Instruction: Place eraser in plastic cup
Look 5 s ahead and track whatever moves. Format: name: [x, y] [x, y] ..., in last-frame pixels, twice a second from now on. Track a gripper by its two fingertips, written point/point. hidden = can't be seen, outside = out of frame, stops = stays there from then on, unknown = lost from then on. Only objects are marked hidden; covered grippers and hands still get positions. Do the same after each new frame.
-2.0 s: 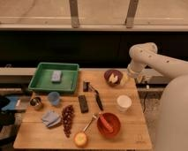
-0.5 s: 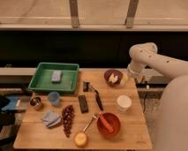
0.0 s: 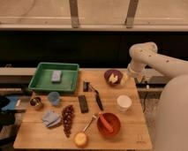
robot's right gripper: [123, 84]/[140, 80] [120, 85]/[134, 80] [112, 92]/[126, 86] [102, 100]/[114, 92] [91, 105]/[102, 95] [90, 105]/[101, 95] [84, 106]/[96, 96] [82, 107]/[93, 97] [79, 108]/[89, 97] [78, 107]/[89, 97] [82, 106]/[93, 96]

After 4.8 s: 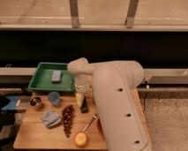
black rectangular eraser: [83, 104] [83, 104] [83, 104] [84, 104] [83, 106] [83, 106] [85, 103] [86, 97] [85, 87] [82, 79] [75, 74]
robot's right gripper: [81, 106]/[92, 96] [82, 106]/[93, 97] [79, 108]/[90, 98] [78, 108]/[89, 99] [81, 106]/[87, 101] [83, 105]/[85, 102] [85, 101]/[88, 99] [88, 95]/[91, 92] [87, 85]/[90, 83] [83, 75]/[85, 72] [74, 71]/[77, 68]

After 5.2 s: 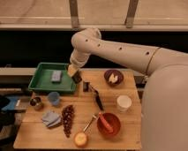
black rectangular eraser: [74, 74] [76, 75] [65, 75] [57, 80] [54, 85] [54, 85] [52, 86] [50, 88] [50, 90] [51, 92] [51, 92]
robot's right gripper: [75, 71]/[77, 68] [77, 73]/[79, 70] [67, 73]/[69, 70] [58, 78]/[60, 75] [54, 83]/[56, 80] [55, 83]/[56, 80] [52, 84]/[54, 81] [50, 86]/[52, 83] [50, 88]/[51, 85] [49, 90]/[52, 86] [48, 95]/[56, 84]

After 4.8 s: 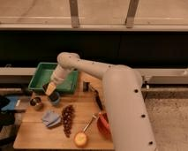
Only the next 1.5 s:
robot's right gripper: [48, 93]/[54, 85] [48, 95]/[56, 83] [49, 93]/[57, 81] [49, 84]/[58, 71]

